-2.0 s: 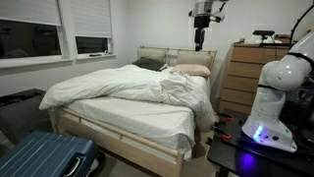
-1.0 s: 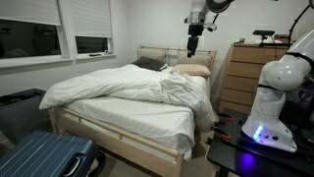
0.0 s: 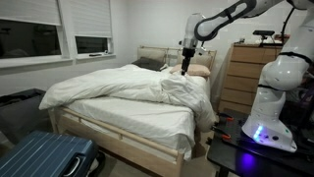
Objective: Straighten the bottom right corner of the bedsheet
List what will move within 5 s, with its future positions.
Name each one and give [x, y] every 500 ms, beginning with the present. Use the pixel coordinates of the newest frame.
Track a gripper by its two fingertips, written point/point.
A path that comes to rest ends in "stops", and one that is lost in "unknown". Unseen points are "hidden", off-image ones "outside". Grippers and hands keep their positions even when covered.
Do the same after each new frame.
gripper: [185, 72]/[183, 75] [179, 79]/[178, 83] [173, 86]/[172, 91] [172, 92]/[173, 96] [176, 97]/[178, 101] [175, 101]/[178, 106] [175, 103]/[178, 109] [176, 106]/[180, 112] [178, 109]/[181, 115] [179, 112]/[182, 118] [180, 114]/[183, 120]

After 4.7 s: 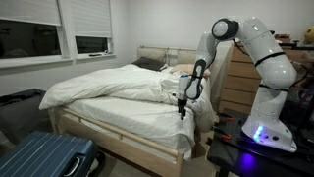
gripper: [179, 113]/[182, 119] [180, 114]/[183, 120] [180, 116]/[182, 121] [180, 118]/[181, 119] [183, 118]/[183, 118] [185, 114]/[185, 114] [191, 117]/[191, 117] [198, 119]/[201, 121] [183, 108]/[185, 113] [180, 104]/[182, 110] [182, 106]/[184, 112]

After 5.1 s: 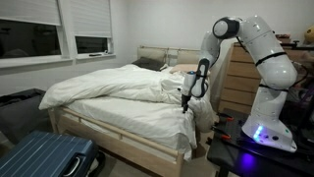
gripper: [182, 107]/[184, 113] [182, 111]/[183, 114] [183, 110]/[184, 115] [184, 113]/[184, 114] [187, 115]/[187, 115] [192, 117]/[192, 117] [191, 117]/[192, 120] [181, 115]/[183, 120] [180, 114]/[182, 120] [180, 114]/[183, 121] [182, 118]/[184, 123]

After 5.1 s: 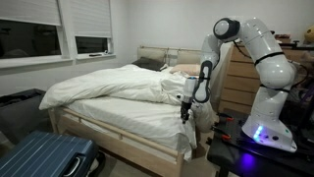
gripper: [182, 118]/[184, 123] [182, 120]/[182, 121] [185, 122]/[185, 122] [187, 123]/[187, 123] [197, 125]/[198, 126] [190, 123]/[192, 127] [182, 119]/[185, 125] [178, 113]/[180, 120] [179, 117]/[181, 125] [179, 124]/[183, 133] [177, 127]/[180, 136]

